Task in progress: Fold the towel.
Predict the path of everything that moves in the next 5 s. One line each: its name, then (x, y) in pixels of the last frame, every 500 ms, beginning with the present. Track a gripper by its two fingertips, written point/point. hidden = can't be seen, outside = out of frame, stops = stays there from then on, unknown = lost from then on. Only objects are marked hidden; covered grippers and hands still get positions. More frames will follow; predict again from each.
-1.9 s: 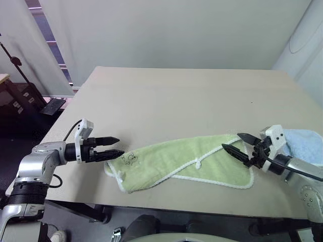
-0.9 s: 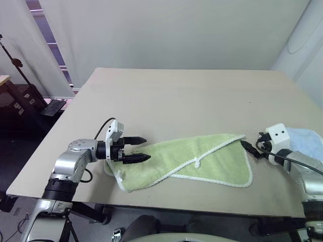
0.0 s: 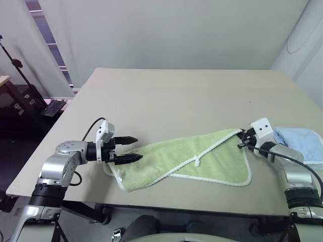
green towel with white trim: (180, 159) (178, 144) (182, 134) (184, 131) (183, 130) (182, 124) (180, 118) (176, 104) (169, 98) (172, 117) (182, 148)
left gripper: (138, 140)/(143, 156) (153, 142)/(154, 165) (166, 147)/(165, 172) (167, 155)/(165, 179) (161, 156)/(160, 177) (151, 129)/(150, 143) (140, 103)/(140, 109) (128, 72)/(128, 74) (123, 74)/(123, 76) (116, 99)/(116, 101) (113, 141)/(114, 143)
right gripper: (239, 131)/(237, 133) (226, 103)/(225, 105) (226, 90)/(223, 92) (226, 88)/(224, 90) (227, 90)/(225, 92) (234, 90)/(232, 92) (241, 90)/(240, 91) (245, 90)/(244, 91) (238, 97)/(237, 98) (240, 123)/(239, 124) (258, 162)/(257, 164)

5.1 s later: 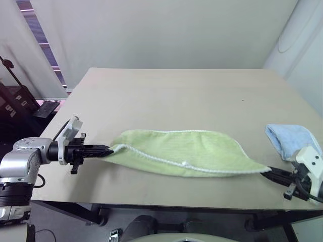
green towel with white trim: (184, 153) (182, 174) (177, 172) (170, 167) (167, 164) (167, 164) (167, 164) (168, 164) (169, 164) (171, 164) (211, 164)
left gripper: (113, 150)/(114, 152) (97, 180)/(98, 182) (99, 171)/(99, 173) (102, 158)/(102, 160) (106, 149)/(106, 151) (113, 140)/(114, 147) (121, 131)/(123, 143) (136, 141)/(138, 155) (148, 142)/(151, 157) (150, 142)/(154, 157) (146, 135)/(151, 148)
right gripper: (262, 170)/(261, 172) (270, 201)/(269, 203) (255, 184)/(253, 186) (237, 161)/(235, 163) (229, 146)/(225, 151) (239, 146)/(239, 152) (250, 146)/(253, 152) (242, 155)/(247, 167) (231, 154)/(239, 172) (239, 160)/(242, 165) (286, 156)/(289, 159)

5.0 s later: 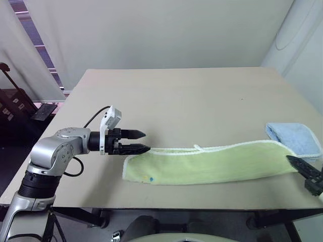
green towel with white trim: (211, 164) (191, 166) (181, 167) (179, 167) (181, 168) (184, 168) stops
left gripper: (146, 135)/(151, 148) (156, 137)/(164, 151) (142, 137)/(147, 150) (134, 131)/(139, 143) (161, 133)/(163, 141) (200, 148)/(200, 149) (202, 166)/(202, 169) (173, 143)/(174, 155) (127, 155)/(130, 163) (123, 170)/(126, 169) (131, 176)/(139, 167)
right gripper: (286, 156)/(289, 159) (242, 154)/(244, 157) (203, 170)/(205, 172) (204, 162)/(197, 168) (214, 151)/(210, 155) (214, 151)/(213, 152) (209, 152)/(207, 154) (208, 141)/(203, 146) (203, 134)/(193, 143) (199, 137)/(188, 143) (200, 136)/(189, 139)

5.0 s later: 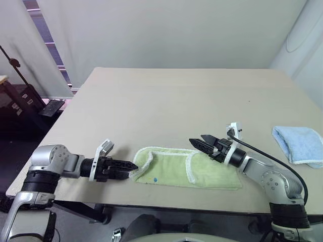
green towel with white trim: (186, 168) (188, 169) (189, 169) (188, 169) (192, 163) (203, 165) (209, 167) (210, 168) (213, 168) (215, 169) (214, 171)
left gripper: (131, 176)/(139, 167) (138, 175)/(148, 169) (150, 177)/(153, 175) (143, 176)/(146, 175) (148, 152)/(150, 151) (183, 165)/(185, 164) (212, 172)/(214, 171) (225, 176)/(227, 176) (230, 144)/(233, 158) (202, 136)/(202, 137) (200, 167)/(201, 168)
right gripper: (200, 136)/(189, 139) (204, 136)/(191, 139) (208, 137)/(194, 140) (210, 137)/(196, 140) (215, 132)/(203, 135) (247, 138)/(234, 135) (269, 149)/(254, 141) (276, 153)/(260, 142) (277, 136)/(264, 128) (219, 138)/(217, 140) (210, 168)/(209, 169)

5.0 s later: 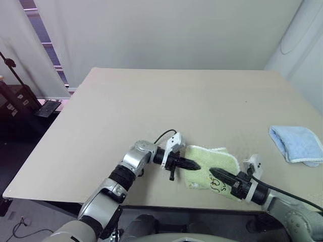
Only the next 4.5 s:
green towel with white trim: (214, 171) (214, 171) (214, 171) (217, 172) (222, 173) (227, 173) (210, 154) (171, 110) (114, 105) (103, 118)
left gripper: (200, 167)/(201, 168) (200, 161)/(202, 168) (179, 141)/(182, 140) (186, 162)/(195, 157) (197, 175)/(211, 167) (210, 172)/(221, 168) (198, 151)/(200, 149) (161, 108)/(163, 106) (110, 104)/(111, 101) (103, 120)/(103, 116)
right gripper: (210, 168)/(209, 169) (211, 163)/(207, 167) (227, 126)/(219, 129) (242, 136)/(231, 138) (251, 141)/(239, 143) (254, 139)/(242, 140) (253, 137)/(241, 138) (242, 133)/(232, 133) (230, 129)/(220, 130) (227, 129)/(218, 131)

